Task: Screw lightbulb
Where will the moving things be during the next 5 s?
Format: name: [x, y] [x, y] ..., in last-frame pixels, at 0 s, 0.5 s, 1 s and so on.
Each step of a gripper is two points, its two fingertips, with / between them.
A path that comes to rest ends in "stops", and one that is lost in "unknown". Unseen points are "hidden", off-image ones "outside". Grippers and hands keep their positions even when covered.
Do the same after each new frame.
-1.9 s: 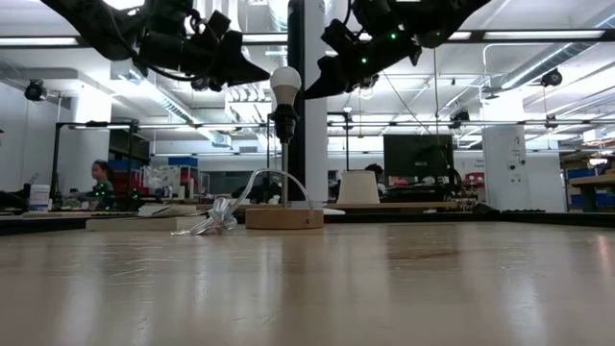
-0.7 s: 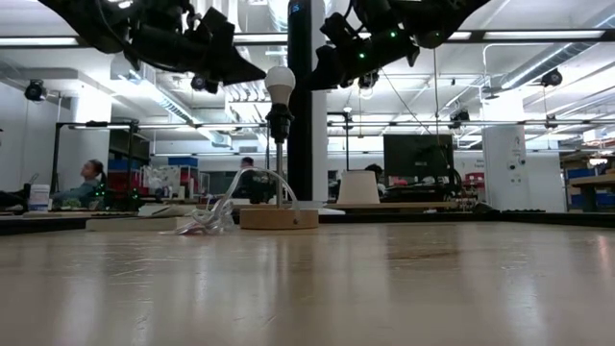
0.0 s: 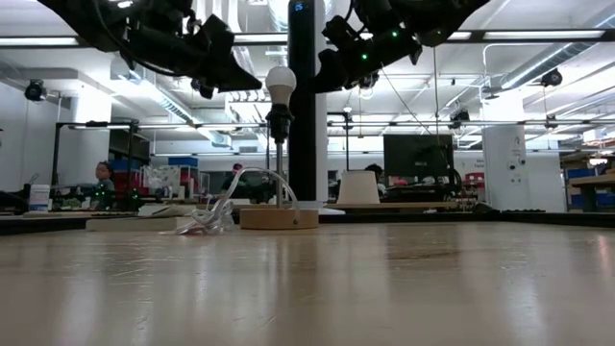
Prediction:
robot's left gripper: [260, 85]/[260, 85] [262, 91]/[262, 91] [263, 81]/[263, 81] [261, 93]/[261, 93] [262, 83]/[262, 83] [259, 92]/[259, 92] [265, 79]/[265, 79] [264, 83]/[264, 83] [262, 79]/[262, 79] [263, 73]/[263, 73] [265, 77]/[265, 77]
robot's right gripper: [303, 91]/[303, 91] [295, 85]/[295, 85] [301, 89]/[301, 89] [295, 88]/[295, 88] [302, 93]/[302, 93] [296, 87]/[296, 87] [299, 84]/[299, 84] [298, 89]/[298, 89] [295, 79]/[295, 79] [301, 88]/[301, 88] [303, 95]/[303, 95]

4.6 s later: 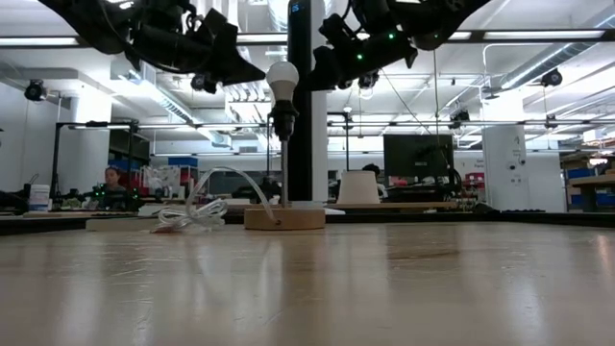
robot's right gripper: [297, 88]/[297, 88] [307, 99]/[307, 99] [311, 94]/[311, 94] [302, 87]/[302, 87] [299, 86]/[299, 86] [304, 93]/[304, 93] [297, 75]/[297, 75] [298, 83]/[298, 83] [299, 85]/[299, 85] [301, 87]/[301, 87] [303, 88]/[303, 88]

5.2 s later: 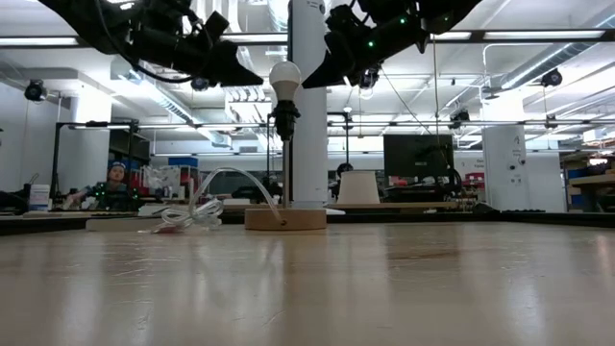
robot's left gripper: [262, 82]/[262, 82] [270, 76]/[270, 76] [272, 73]/[272, 73] [271, 75]/[271, 75] [271, 71]/[271, 71] [265, 77]/[265, 77] [266, 81]/[266, 81] [268, 87]/[268, 87] stops
robot's right gripper: [305, 85]/[305, 85] [299, 73]/[299, 73] [298, 76]/[298, 76] [298, 76]/[298, 76] [301, 82]/[301, 82] [304, 85]/[304, 85] [300, 78]/[300, 78] stops

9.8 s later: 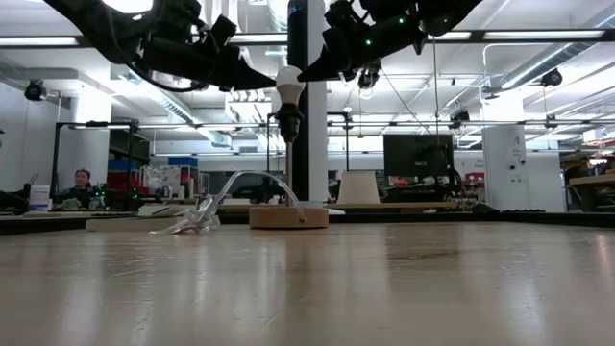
robot's left gripper: [274, 84]/[274, 84] [272, 79]/[272, 79] [276, 79]/[276, 79] [273, 76]/[273, 76] [271, 78]/[271, 78] [275, 73]/[275, 73] [269, 78]/[269, 78] [277, 75]/[277, 75] [272, 80]/[272, 80] [262, 94]/[262, 94] [241, 99]/[241, 99]
robot's right gripper: [301, 78]/[301, 78] [302, 73]/[302, 73] [302, 75]/[302, 75] [307, 82]/[307, 82] [308, 69]/[308, 69] [307, 79]/[307, 79] [312, 73]/[312, 73] [307, 74]/[307, 74] [316, 80]/[316, 80] [309, 61]/[309, 61] [290, 60]/[290, 60]

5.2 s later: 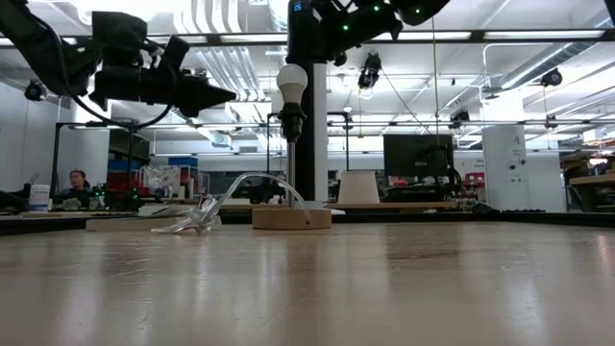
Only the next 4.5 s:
robot's left gripper: [236, 97]/[236, 97] [265, 75]/[265, 75] [291, 89]/[291, 89] [283, 85]/[283, 85] [278, 85]/[278, 85] [280, 93]/[280, 93] [281, 81]/[281, 81] [282, 73]/[282, 73] [275, 72]/[275, 72] [272, 85]/[272, 85]
robot's right gripper: [289, 60]/[289, 60] [289, 62]/[289, 62] [316, 73]/[316, 73] [317, 81]/[317, 81] [324, 71]/[324, 71] [319, 87]/[319, 87] [317, 74]/[317, 74] [319, 76]/[319, 76] stops

